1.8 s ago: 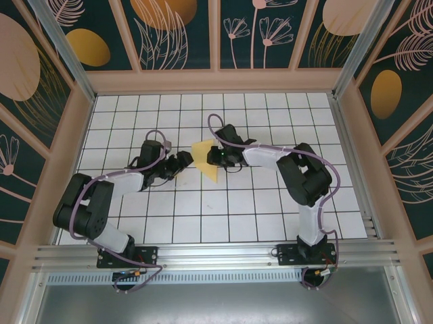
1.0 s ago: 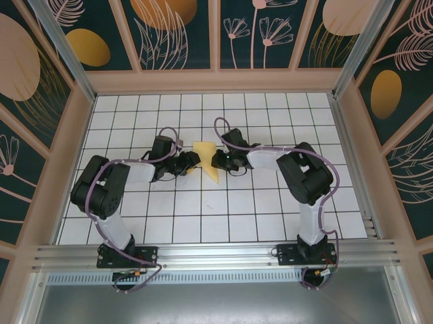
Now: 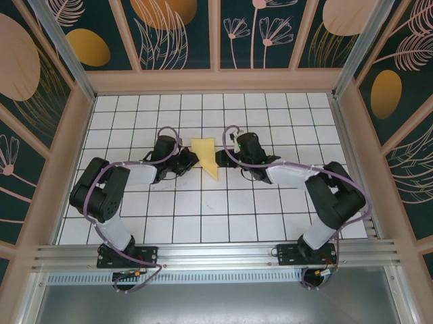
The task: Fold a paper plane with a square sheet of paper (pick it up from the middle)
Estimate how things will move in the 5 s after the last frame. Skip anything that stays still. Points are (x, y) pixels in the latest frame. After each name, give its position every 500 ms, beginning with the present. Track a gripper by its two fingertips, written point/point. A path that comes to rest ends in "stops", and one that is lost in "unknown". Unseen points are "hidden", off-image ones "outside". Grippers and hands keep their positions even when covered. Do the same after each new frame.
yellow paper sheet: (204, 157) (203, 156) (202, 156) (201, 156) (201, 157) (203, 159) (209, 159) (214, 160) stops
robot's left gripper: (199, 160)/(199, 160) (199, 159)/(199, 159) (199, 160)/(199, 160) (198, 161)/(198, 161) (197, 159)/(200, 156) (186, 155)/(191, 148) (187, 157)/(192, 151) (198, 157)/(203, 153) (201, 159)/(205, 155) (204, 159)/(209, 155) (207, 158)/(212, 155)
robot's right gripper: (218, 155)/(232, 154) (212, 171)/(221, 164) (205, 170)/(211, 164) (203, 167)/(207, 162) (205, 162)/(205, 162) (206, 169)/(206, 169) (213, 162)/(213, 162) (217, 160)/(217, 160) (217, 164)/(217, 164) stops

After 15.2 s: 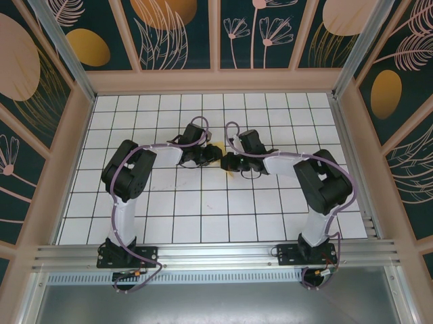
robot's right gripper: (221, 164)/(221, 164) (224, 169)/(224, 169) (225, 170)/(225, 170) (225, 172)/(225, 172) (228, 175)/(228, 175) (230, 170)/(232, 170) stops

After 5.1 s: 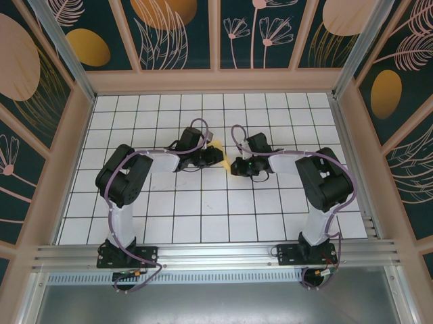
robot's right gripper: (232, 171)/(232, 171) (232, 172)/(232, 172) (231, 172)/(232, 172) (231, 166)/(233, 166) (225, 165)/(226, 165) (228, 167)/(228, 167) (233, 176)/(233, 176) (229, 164)/(229, 164) (230, 168)/(230, 168) stops

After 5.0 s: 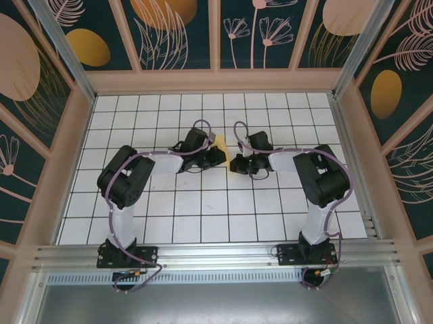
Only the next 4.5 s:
robot's left gripper: (224, 160)/(226, 159) (227, 164)/(229, 163) (226, 163)/(228, 162) (226, 158)/(228, 157) (217, 148)/(220, 147) (210, 138)/(213, 137) (199, 129)/(205, 127) (193, 134)/(203, 130) (210, 149)/(225, 144) (212, 149)/(220, 147)
robot's right gripper: (231, 169)/(231, 169) (231, 169)/(231, 169) (232, 169)/(232, 169) (232, 168)/(232, 168) (232, 169)/(232, 169) (232, 169)/(232, 169) (232, 168)/(232, 168) (234, 142)/(244, 144) (253, 141)/(267, 146) (254, 143)/(267, 148)

